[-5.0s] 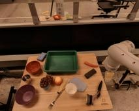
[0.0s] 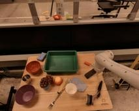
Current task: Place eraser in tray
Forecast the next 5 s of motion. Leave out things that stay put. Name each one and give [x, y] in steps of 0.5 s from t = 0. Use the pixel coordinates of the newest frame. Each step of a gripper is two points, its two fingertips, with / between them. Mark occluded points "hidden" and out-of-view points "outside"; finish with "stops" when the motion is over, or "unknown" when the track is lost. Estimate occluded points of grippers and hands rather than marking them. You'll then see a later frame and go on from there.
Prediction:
black rectangular eraser: [90, 74] [90, 74] [90, 74] [90, 74] [90, 74] [90, 73] [90, 72] [89, 71] [88, 69] [88, 68] [87, 67]
robot's right gripper: [99, 77]/[91, 66] [98, 77]/[90, 66] [97, 76]/[89, 66] [96, 76]/[88, 66] [96, 76]/[88, 65] [96, 77]/[87, 67] [93, 76]/[88, 71] [91, 74]/[90, 73] [91, 73]/[90, 72] [91, 68]/[91, 67] [88, 65]/[88, 65]

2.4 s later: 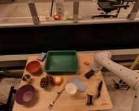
black rectangular eraser: [90, 74] [90, 72] [89, 71] [88, 70] [88, 68] [87, 67] [85, 66] [83, 64] [80, 63] [78, 62] [76, 61]
robot's right gripper: [96, 77]/[88, 67] [93, 77]/[88, 70] [91, 74]/[90, 73] [91, 73]/[90, 73] [91, 68]/[91, 68] [89, 66]/[88, 66] [88, 64]/[87, 63] [85, 62]/[84, 61] [81, 60]/[81, 60] [79, 58]/[78, 57] [76, 56]/[75, 56]

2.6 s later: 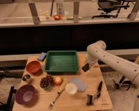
black rectangular eraser: [87, 67] [85, 65] [82, 64] [80, 63] [77, 62] [75, 61] [73, 60] [70, 59] [68, 57] [65, 56] [63, 55]
robot's right gripper: [88, 65]/[88, 65] [87, 63]/[86, 62] [84, 62]/[84, 61] [80, 60]/[80, 59] [78, 57]/[77, 57] [74, 56]/[74, 56] [72, 56]/[71, 55] [69, 55]/[68, 55] [67, 55]/[66, 54] [65, 55]/[64, 54] [64, 54]/[63, 54]

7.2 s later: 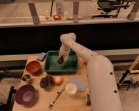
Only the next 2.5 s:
black rectangular eraser: [61, 59] [63, 60] [65, 62] [67, 64] stops
robot's right gripper: [62, 59]/[62, 58] [65, 61]/[61, 58] [70, 63]/[60, 56] [71, 63]/[61, 56] [72, 64]/[62, 56] [72, 63]/[63, 56]

